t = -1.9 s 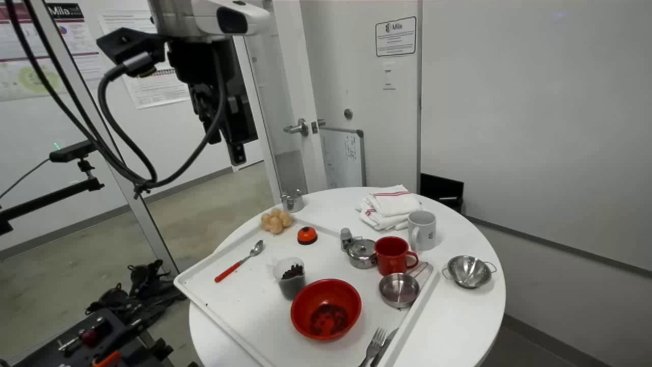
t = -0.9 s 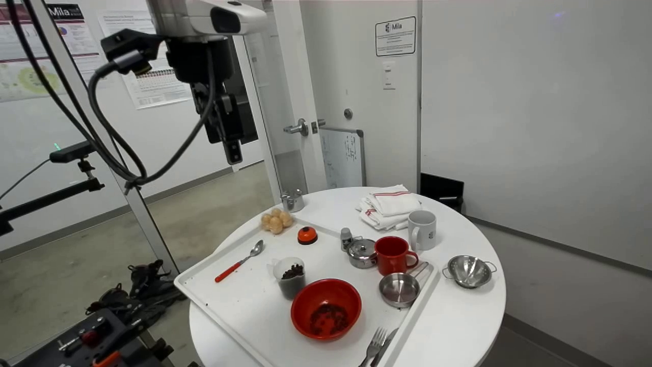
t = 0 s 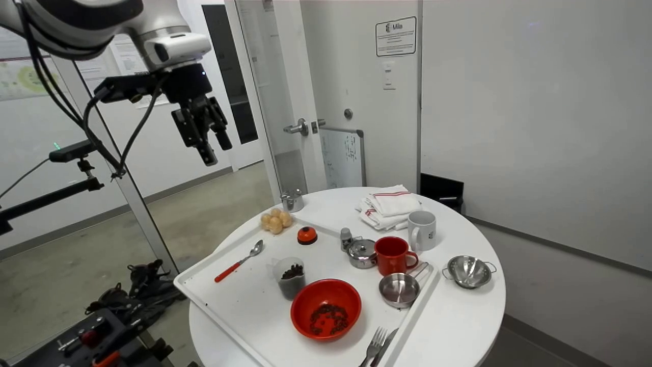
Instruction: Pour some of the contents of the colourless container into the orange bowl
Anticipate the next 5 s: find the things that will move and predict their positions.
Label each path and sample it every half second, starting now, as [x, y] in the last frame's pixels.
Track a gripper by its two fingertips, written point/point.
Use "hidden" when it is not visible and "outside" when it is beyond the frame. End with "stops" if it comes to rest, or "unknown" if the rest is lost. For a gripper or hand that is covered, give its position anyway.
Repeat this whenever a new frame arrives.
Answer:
gripper: [216, 164]/[230, 150] [209, 177]/[225, 163] [213, 204]/[227, 192] [218, 220]/[235, 208] [215, 225]/[232, 215] [223, 236]/[241, 228] [227, 247]/[251, 238] [230, 261]/[256, 252] [235, 270]/[261, 261] [241, 264]/[269, 255] [254, 269]/[283, 259]

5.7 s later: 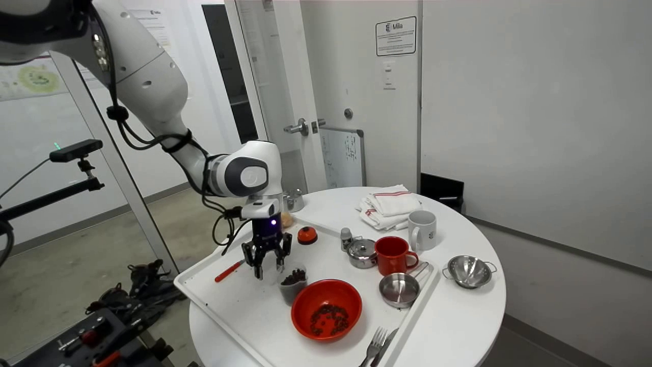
clear plastic measuring cup: [292, 283] [293, 282] [293, 280] [295, 267] [298, 264] [296, 277] [290, 285] [296, 283] [301, 281] [307, 278] [309, 270]
gripper: [261, 279]/[280, 272] [268, 276]/[276, 273] [268, 272]/[276, 269] [270, 255]/[279, 252] [274, 251]/[283, 248] [270, 264]/[278, 260] [264, 269]/[274, 265] [259, 268]/[269, 263] [270, 263]/[279, 259] [279, 258]/[290, 254] [280, 248]/[290, 244]

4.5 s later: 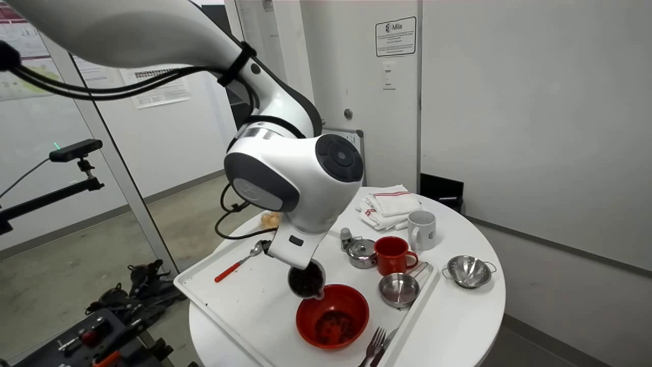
clear plastic measuring cup: [307, 278] [309, 271] hidden hidden hidden [300, 265] [291, 259] [275, 253] [275, 258] [285, 267] [292, 270]
gripper: [279, 259]/[290, 255] [279, 249]/[290, 244] [280, 241]/[291, 237] [276, 238]/[288, 233] [276, 237]/[287, 233] [271, 246]/[281, 242] [263, 243]/[272, 240] [248, 236]/[257, 235] [250, 246]/[259, 245] [265, 254]/[274, 253] [278, 256]/[287, 255]

